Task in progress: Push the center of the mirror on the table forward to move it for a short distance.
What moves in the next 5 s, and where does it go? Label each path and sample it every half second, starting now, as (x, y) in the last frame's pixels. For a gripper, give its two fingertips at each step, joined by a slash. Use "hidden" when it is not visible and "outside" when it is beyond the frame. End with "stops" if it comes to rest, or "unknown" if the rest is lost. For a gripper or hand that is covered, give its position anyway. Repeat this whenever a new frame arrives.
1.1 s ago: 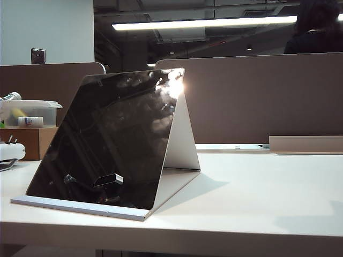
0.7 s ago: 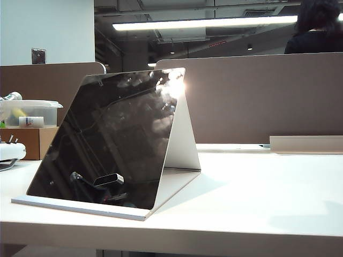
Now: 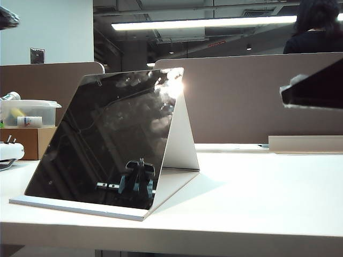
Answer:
folding tabletop mirror: (114, 147) (117, 146) (130, 141) (157, 133) (172, 129) (176, 128) stops
robot's left gripper: (18, 20)/(18, 20) (126, 114)/(126, 114) (126, 119)/(126, 119) (161, 128)/(161, 128) (172, 125)/(172, 125) (174, 127)/(174, 127) (176, 70)/(176, 70) outside outside stops
robot's right gripper: (276, 87)/(276, 87) (291, 96)/(291, 96) (296, 98)/(296, 98) outside outside outside outside outside outside stops

